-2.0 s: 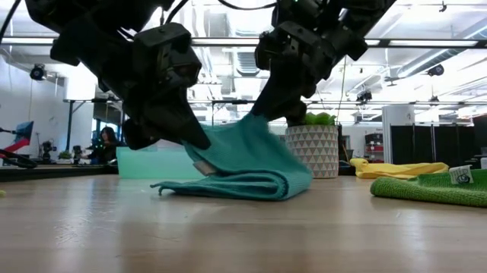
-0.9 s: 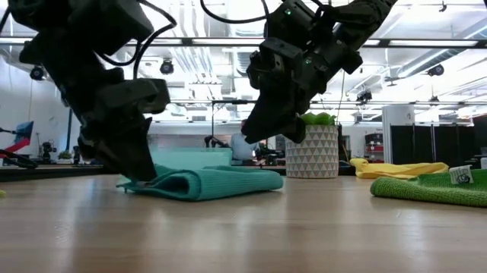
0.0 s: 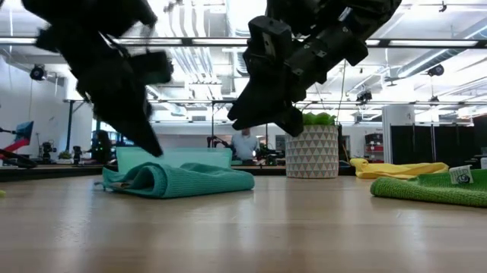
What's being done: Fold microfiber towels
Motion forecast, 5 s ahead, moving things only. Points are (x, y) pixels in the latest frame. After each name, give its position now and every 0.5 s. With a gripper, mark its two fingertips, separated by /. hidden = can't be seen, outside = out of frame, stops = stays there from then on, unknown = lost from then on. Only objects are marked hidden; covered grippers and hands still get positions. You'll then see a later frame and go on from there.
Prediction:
teal microfiber towel: (177, 181) (197, 182) (217, 183) (237, 184) (240, 184) (236, 184) (232, 184) (230, 184) (227, 185) stops
robot's left gripper: (162, 156)/(161, 155) (159, 190)/(160, 190) (164, 157)/(164, 157) (175, 184)/(175, 184) (205, 143)/(205, 143) (203, 182)/(203, 182) (199, 114)/(199, 114) (204, 170)/(204, 170) (204, 140)/(204, 140) (163, 130)/(163, 130) (200, 151)/(175, 140)
robot's right gripper: (230, 117)/(234, 125) (241, 121)/(244, 130) (248, 124)/(252, 132) (259, 128)/(262, 136) (284, 172)/(287, 175) (282, 178)/(284, 180) (274, 116)/(274, 119) (274, 155)/(276, 158) (273, 153)/(275, 156) (289, 141)/(289, 144) (313, 157)/(312, 159)

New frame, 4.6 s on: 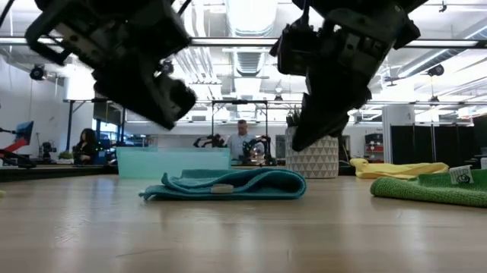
teal microfiber towel: (226, 185) (223, 185) (219, 185) (216, 184) (231, 143) (228, 66) (212, 87) (212, 122) (204, 149) (184, 158) (169, 162)
robot's left gripper: (172, 122)/(172, 122) (197, 171)/(168, 162) (159, 242)/(138, 251) (145, 255)/(144, 256) (207, 110)/(207, 110) (211, 28)/(211, 28) (203, 58)/(203, 58) (193, 89)/(193, 89) (201, 130)/(201, 130) (168, 140)/(169, 140) (154, 141)/(164, 139)
robot's right gripper: (296, 146)/(295, 148) (314, 157)/(313, 159) (322, 123)/(321, 126) (320, 60)/(319, 64) (320, 35)/(319, 39) (325, 32)/(324, 35) (351, 20)/(349, 24) (349, 32)/(348, 35) (345, 32)/(345, 35) (343, 34)/(342, 37) (339, 25)/(339, 28)

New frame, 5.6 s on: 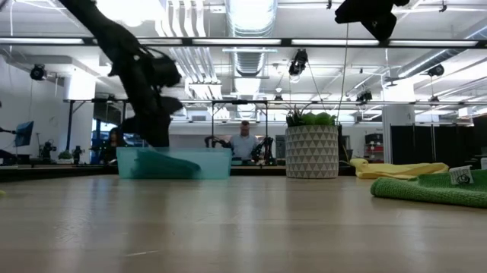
teal microfiber towel: (164, 165) (164, 165) (160, 166) (155, 167) (149, 168) (143, 170) stops
translucent teal plastic bin: (174, 163) (174, 163) (174, 163) (171, 163) (167, 163) (162, 163) stops
robot's left gripper: (164, 152)/(167, 151) (155, 161)/(156, 162) (168, 165)/(168, 165) (148, 171)/(148, 171) (152, 163)/(152, 163) (138, 172)/(138, 172) (144, 155)/(144, 155) (177, 162)/(177, 162) (202, 164)/(202, 164) (209, 159)/(209, 159) (204, 95)/(204, 95)
robot's right gripper: (336, 16)/(336, 20) (334, 5)/(334, 9) (331, 8)/(331, 12) (330, 1)/(330, 5) (329, 2)/(329, 6) (328, 2)/(329, 6) outside/(328, 1) outside/(328, 2) outside/(328, 2) outside/(330, 1) (354, 35)/(354, 38)

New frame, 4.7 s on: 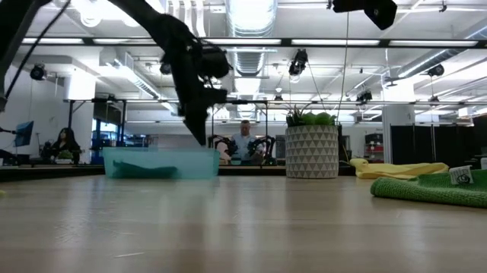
green microfiber towel: (435, 188) (435, 188) (435, 188) (433, 183) (427, 171) (379, 134) (333, 134) (309, 127) (291, 118) (279, 112) (265, 120)
robot's left gripper: (203, 143)/(203, 143) (211, 67)/(211, 67) outside outside outside outside outside (213, 36)/(213, 36) (212, 53)/(206, 48) (218, 65)/(209, 58) (208, 32)/(208, 32)
robot's right gripper: (334, 6)/(334, 10) (392, 71)/(392, 76) (444, 143)/(443, 154) (432, 177)/(435, 182) (419, 160)/(419, 160) (349, 60)/(349, 60) (291, 52)/(291, 52) (258, 3)/(258, 3) (260, 5)/(260, 5) (260, 1)/(260, 1) (271, 17)/(271, 17)

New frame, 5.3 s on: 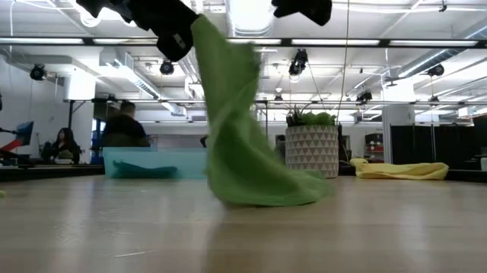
green microfiber towel: (245, 135) (226, 127) (234, 127) (236, 127) (237, 127) (264, 123) (288, 123) (299, 118) (292, 113) (291, 110) (289, 119)
robot's left gripper: (200, 22)/(200, 22) outside outside (211, 2)/(211, 2) (215, 11)/(215, 11) (252, 30)/(251, 20) (283, 62)/(287, 37) (270, 92)/(282, 77) (245, 120)/(259, 113) (235, 150)/(245, 145) (223, 149)/(224, 149)
robot's right gripper: (275, 7)/(276, 15) outside (235, 30)/(230, 41) (232, 36)/(224, 46) (242, 56)/(241, 57) (269, 17)/(269, 17) outside outside outside outside outside

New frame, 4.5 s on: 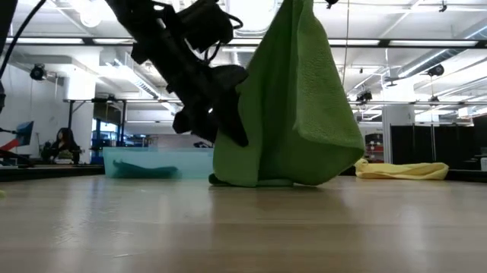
green microfiber towel: (291, 110) (289, 119) (269, 102) (243, 85) (251, 186) (257, 188) (256, 193) (255, 198) stops
robot's left gripper: (235, 150)/(245, 145) (223, 149)/(224, 149) (179, 65)/(179, 65) outside (124, 67)/(124, 67) (162, 150)/(162, 150) (170, 168)/(170, 168) (169, 143)/(171, 143) (71, 140)/(48, 124) (48, 164)/(1, 162) (42, 210)/outside
robot's right gripper: outside outside (334, 13)/(334, 13) outside (446, 44)/(446, 44) (380, 132)/(380, 132) (366, 144)/(366, 144) (354, 124)/(357, 127) (409, 73)/(401, 90) (460, 104)/(447, 117) (463, 98)/(448, 112)

